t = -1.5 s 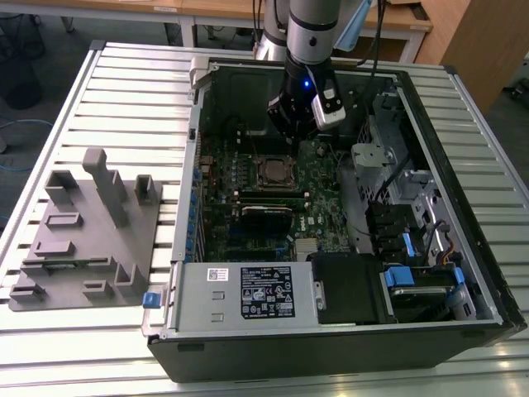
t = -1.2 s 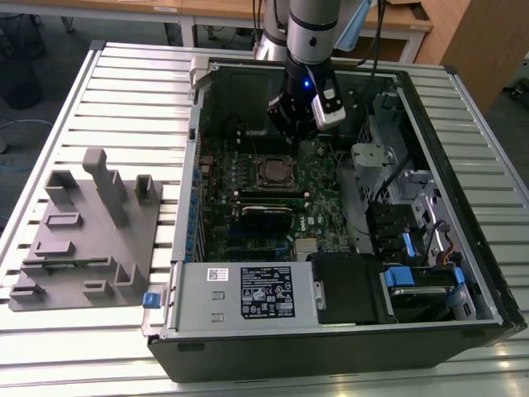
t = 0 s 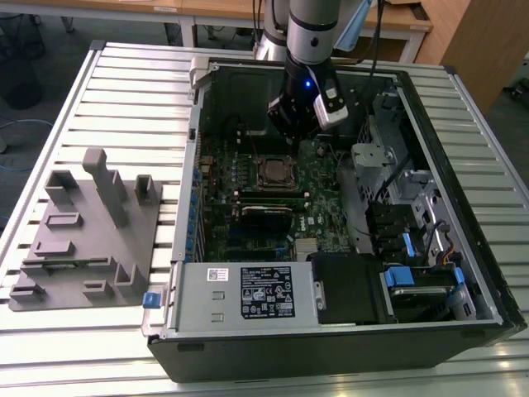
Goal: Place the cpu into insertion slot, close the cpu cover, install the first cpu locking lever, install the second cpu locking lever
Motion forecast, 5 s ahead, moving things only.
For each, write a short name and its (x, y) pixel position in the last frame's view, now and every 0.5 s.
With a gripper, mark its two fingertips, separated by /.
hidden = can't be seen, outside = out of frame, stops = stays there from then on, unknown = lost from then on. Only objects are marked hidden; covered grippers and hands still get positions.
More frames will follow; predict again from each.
black robot gripper: (293, 157)/(296, 156) (293, 158)/(296, 156) (293, 158)/(296, 156) (293, 158)/(296, 156) (293, 158)/(296, 156) (292, 158)/(295, 157) (291, 159)/(294, 157) (287, 160)/(291, 158) (284, 161)/(287, 159) stops

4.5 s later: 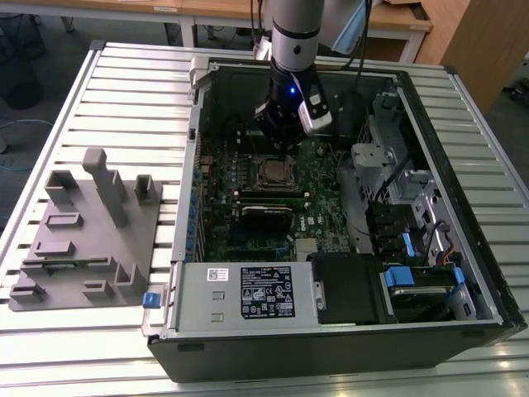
black robot gripper: (281, 161)/(284, 160) (281, 162)/(284, 160) (280, 163)/(283, 161) (280, 163)/(283, 162) (279, 164)/(283, 162) (279, 164)/(283, 162) (278, 164)/(281, 163) (276, 165)/(279, 163) (273, 166)/(276, 164) (270, 167)/(274, 165) (266, 170)/(269, 168)

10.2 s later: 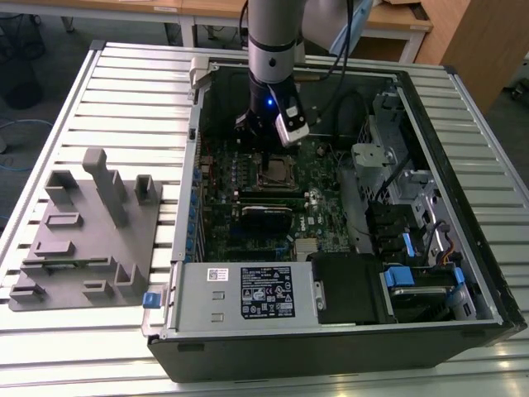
black robot gripper: (264, 171)/(267, 170) (267, 171)/(270, 169) (270, 171)/(273, 169) (273, 171)/(276, 169) (276, 170)/(279, 169) stops

